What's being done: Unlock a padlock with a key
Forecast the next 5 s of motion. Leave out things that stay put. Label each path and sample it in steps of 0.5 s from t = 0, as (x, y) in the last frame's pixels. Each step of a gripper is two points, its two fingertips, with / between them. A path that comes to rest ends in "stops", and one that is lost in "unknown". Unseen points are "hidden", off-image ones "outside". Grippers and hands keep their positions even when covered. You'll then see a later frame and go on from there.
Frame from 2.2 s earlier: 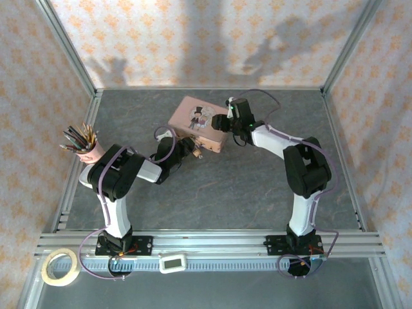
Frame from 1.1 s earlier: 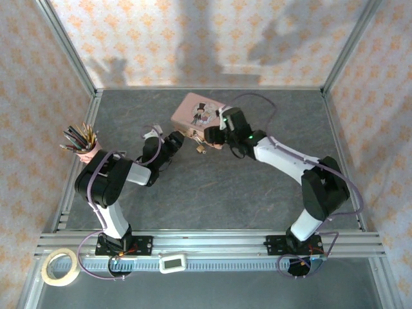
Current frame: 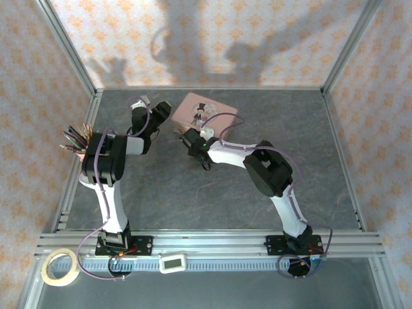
pink tin box: (204, 120) (209, 119) (212, 123) (223, 124) (223, 123) (228, 130) stops
robot's left gripper: (166, 105)/(171, 100) (176, 110)/(181, 106) (180, 118)/(185, 115) (184, 123)/(189, 120) (182, 130)/(187, 126) (187, 123)/(192, 120) (204, 126)/(209, 123) (202, 125)/(206, 123) (201, 132)/(206, 130) (186, 125)/(192, 122) (216, 157)/(223, 156)
robot's right gripper: (194, 150)/(206, 150) (200, 148)/(210, 148) (205, 148)/(214, 148) (215, 147)/(219, 147) (220, 145)/(222, 144) (227, 157)/(228, 155) (226, 157)/(227, 156) (222, 154)/(223, 153) (220, 158)/(225, 153) (216, 143)/(230, 138) (251, 129)/(267, 129)

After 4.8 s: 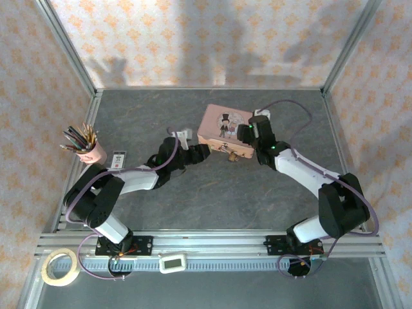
brass padlock with key: (232, 156) (230, 156) hidden (227, 157) (222, 161) (222, 155) (200, 146) (210, 172) (212, 185) stops
robot's left gripper: (206, 146)/(213, 145) (231, 157)/(240, 157) (231, 154)/(240, 154) (233, 154)/(233, 154) (224, 159)/(224, 159) (224, 152)/(224, 152) (208, 144)/(208, 144) (214, 164)/(214, 164) (215, 185)/(218, 185) (187, 149)/(205, 151) (125, 132)/(147, 126)
robot's right gripper: (241, 129)/(256, 128) (248, 132)/(264, 132) (246, 130)/(262, 130) (245, 129)/(262, 130) (243, 128)/(258, 130) (243, 128)/(258, 131) (243, 128)/(258, 131) (249, 121)/(271, 123) (270, 139)/(293, 144) (286, 141)/(309, 149) (282, 138)/(305, 143)

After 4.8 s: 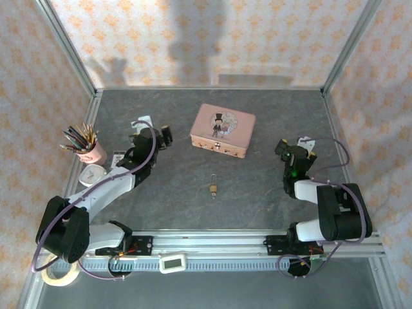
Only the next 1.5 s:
robot's left gripper: (144, 129)/(167, 125) (118, 142)/(139, 136) (114, 146)/(136, 140) (116, 142)/(138, 137)

